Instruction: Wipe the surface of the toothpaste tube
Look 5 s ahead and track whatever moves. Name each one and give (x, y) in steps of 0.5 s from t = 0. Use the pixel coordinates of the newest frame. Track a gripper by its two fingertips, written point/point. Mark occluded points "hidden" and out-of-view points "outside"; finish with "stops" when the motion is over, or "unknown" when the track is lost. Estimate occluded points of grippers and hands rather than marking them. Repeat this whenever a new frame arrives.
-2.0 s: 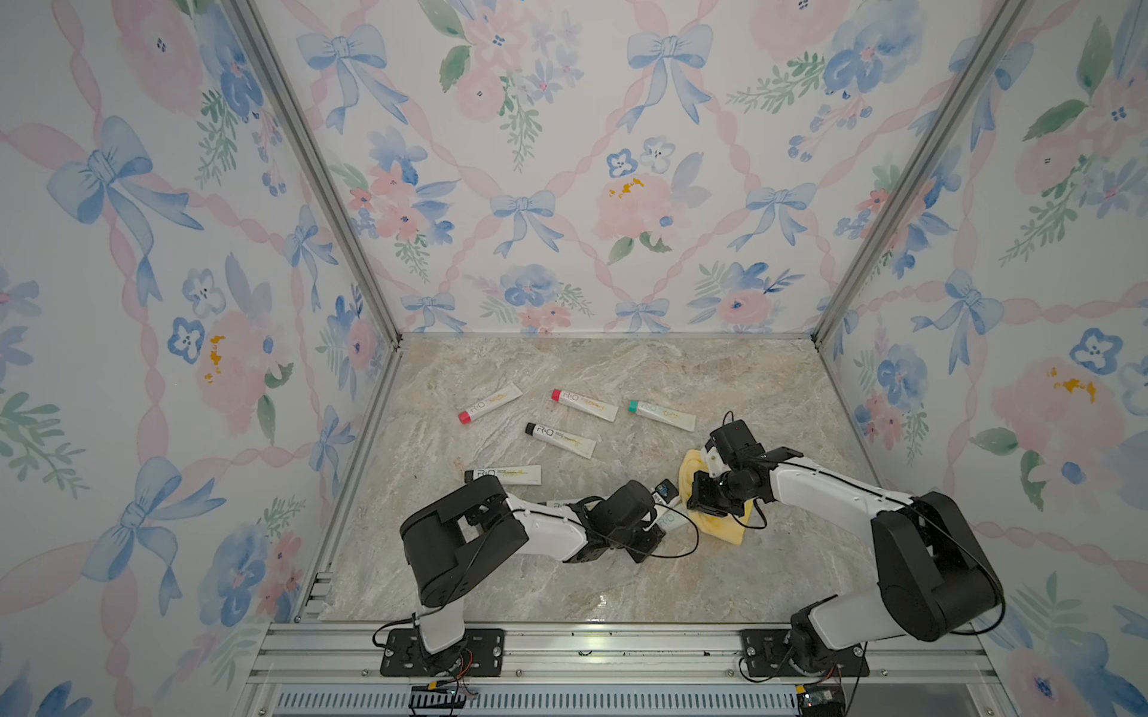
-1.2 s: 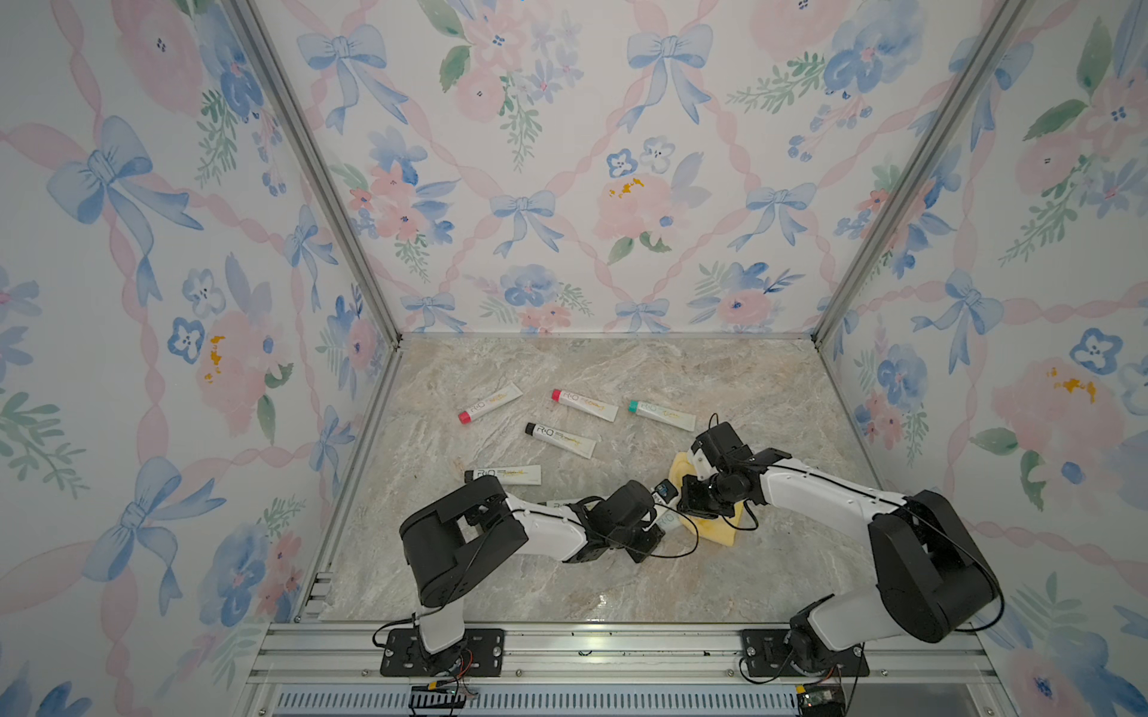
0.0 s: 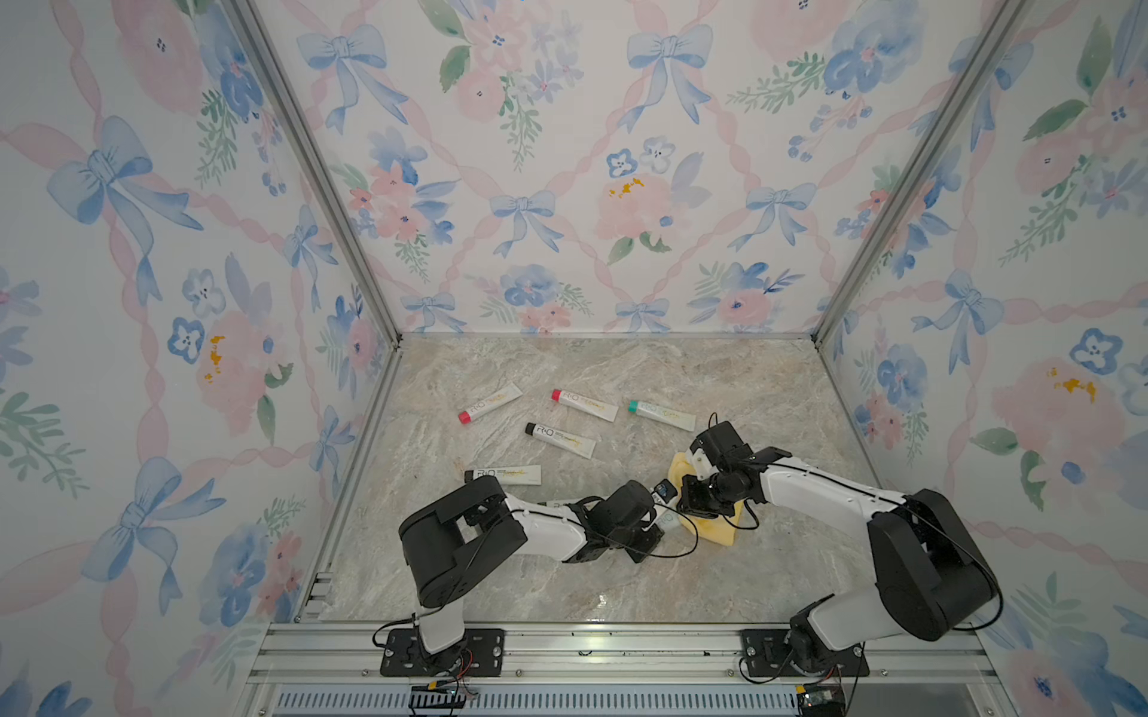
yellow cloth: (705, 498) (713, 497) (715, 497) (708, 497) (719, 494) (713, 494) (713, 498) (749, 509) (764, 515) (758, 516) (755, 516)
white toothpaste tube with teal cap: (669, 520) (669, 520) (669, 520) (669, 520) (669, 520) (669, 520) (671, 515) (679, 498) (688, 473) (704, 449) (718, 441)
robot's left gripper: (654, 524)/(661, 533) (654, 524)/(661, 533) (654, 524)/(661, 533) (653, 524)/(661, 533) (653, 524)/(661, 533) (653, 524)/(661, 533) (653, 524)/(660, 533) (651, 514)/(658, 523) (664, 481)/(672, 488) (686, 457)/(693, 463) (706, 447)/(714, 454)
robot's right gripper: (678, 510)/(682, 511) (692, 505)/(696, 506) (695, 506)/(700, 506) (679, 508)/(682, 509) (699, 501)/(703, 502) (678, 507)/(682, 507) (684, 503)/(688, 504) (738, 513)/(742, 515) (738, 515)/(743, 517) (726, 517)/(731, 519) (724, 515)/(729, 517)

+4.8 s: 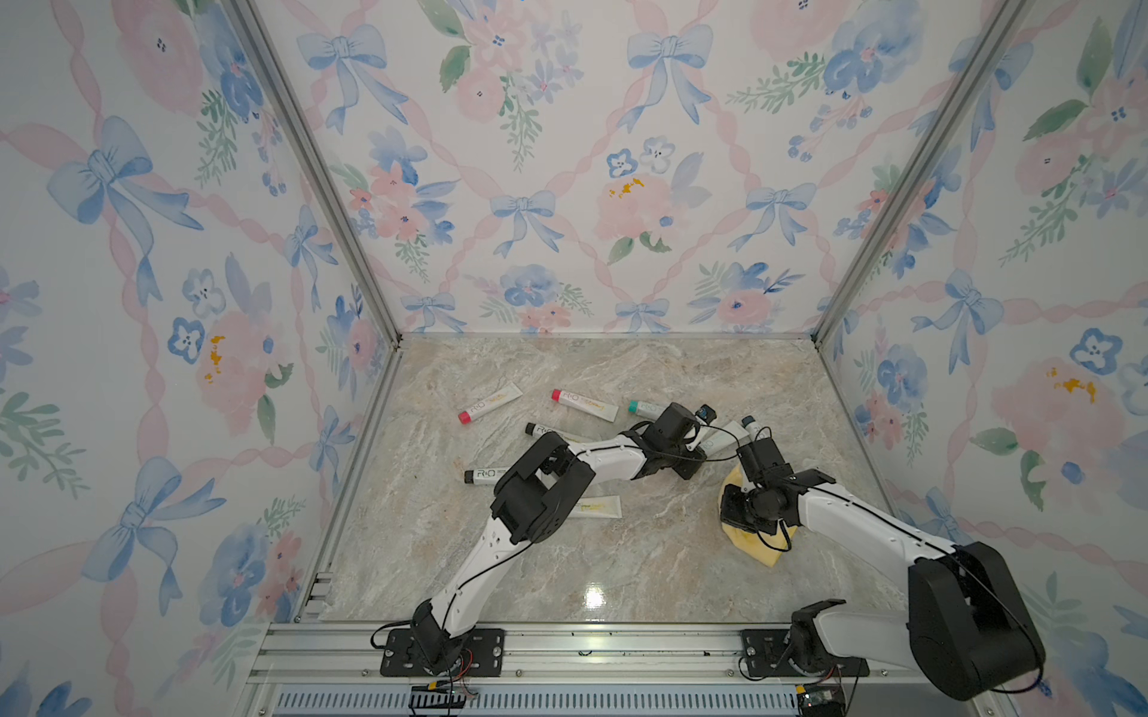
white toothpaste tube with teal cap: (662, 414) (662, 414) (662, 414) (662, 414) (662, 414) (664, 414) (667, 414) (663, 417) (661, 445) (666, 486) (677, 519)
robot's left gripper: (698, 452)/(705, 458) (711, 444)/(719, 450) (699, 442)/(717, 457) (665, 405)/(688, 419) (639, 393)/(663, 403) (635, 398)/(658, 408) (642, 417)/(661, 427) (651, 424)/(659, 428) (642, 450)/(650, 455) (639, 500)/(648, 508) (655, 535)/(663, 544)

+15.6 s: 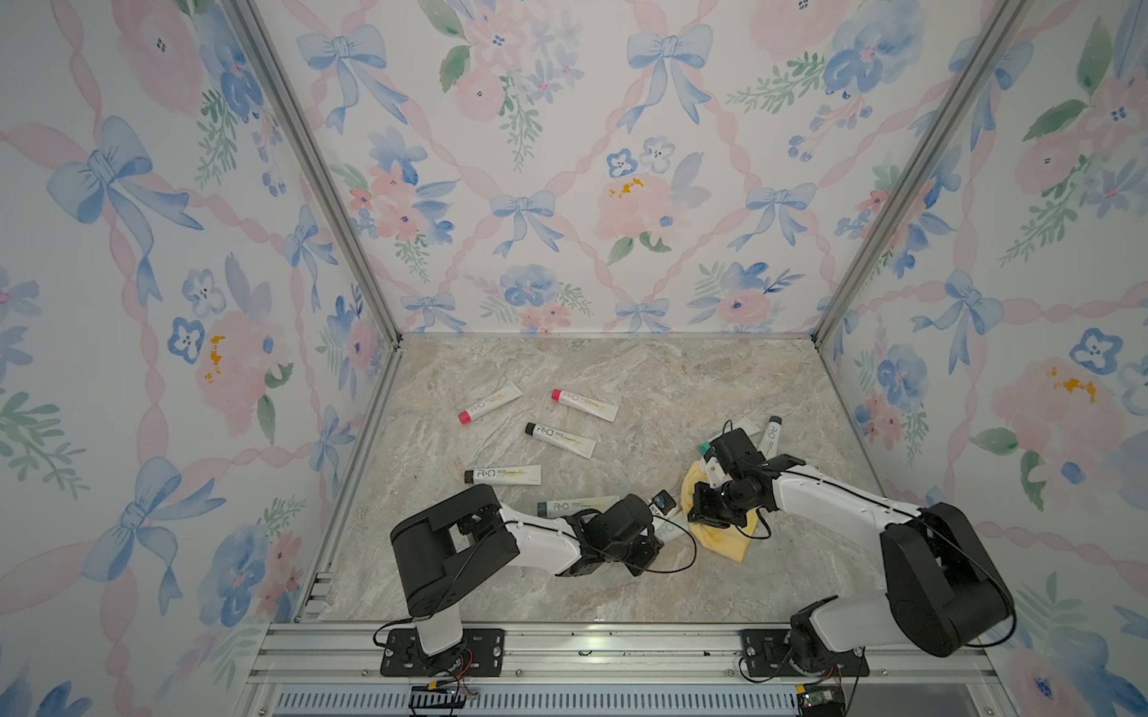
yellow cloth: (719, 513) (715, 514) (710, 514) (731, 515) (741, 525) stops
white toothpaste tube with teal cap: (676, 527) (676, 527) (676, 527) (666, 510) (664, 471) (679, 459) (694, 446) (709, 434) stops
robot's left gripper: (653, 536)/(660, 545) (653, 536)/(660, 545) (653, 536)/(660, 545) (638, 530)/(646, 539) (643, 484)/(651, 490) (670, 451)/(679, 457) (689, 440)/(700, 448) (645, 434)/(670, 447) (567, 482)/(597, 492) (554, 503)/(589, 515) (560, 509)/(581, 517)
robot's right gripper: (691, 518)/(695, 519) (692, 516)/(697, 516) (677, 522)/(682, 523) (708, 514)/(712, 516) (709, 530)/(714, 531) (712, 531)/(717, 533) (714, 531)/(719, 533) (714, 535)/(719, 536) (712, 535)/(717, 536) stops

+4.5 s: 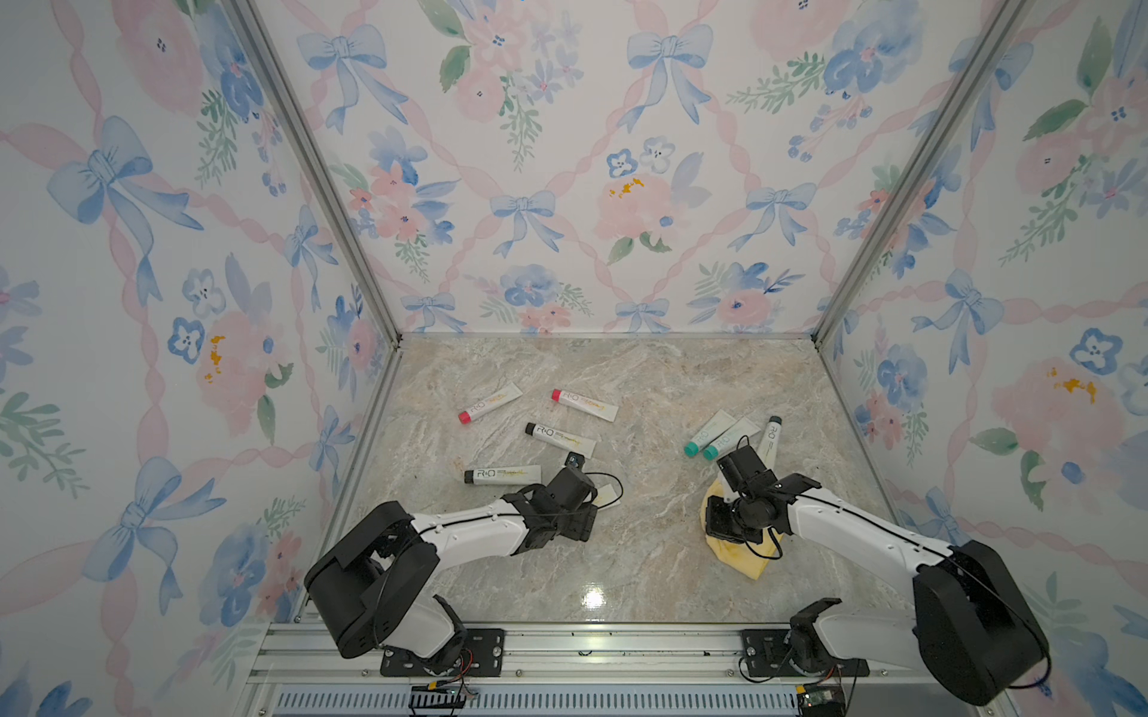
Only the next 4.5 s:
yellow cloth: (739, 527) (737, 527) (739, 527) (745, 527) (744, 527) (743, 527) (710, 511) (696, 511) (695, 507) (703, 500)
robot's left gripper: (554, 503)/(589, 515) (560, 509)/(581, 517) (591, 511)/(604, 518) (652, 504)/(666, 519) (630, 514)/(651, 535) (633, 521)/(642, 531) (628, 530)/(637, 540) (630, 532)/(638, 541) stops
robot's right gripper: (707, 529)/(712, 530) (706, 529)/(710, 530) (706, 529)/(711, 530) (716, 528)/(720, 529) (716, 530)/(721, 532) (713, 527)/(718, 528) (680, 510)/(684, 511) (658, 512)/(662, 513) (659, 501)/(662, 502) (673, 500)/(677, 501)

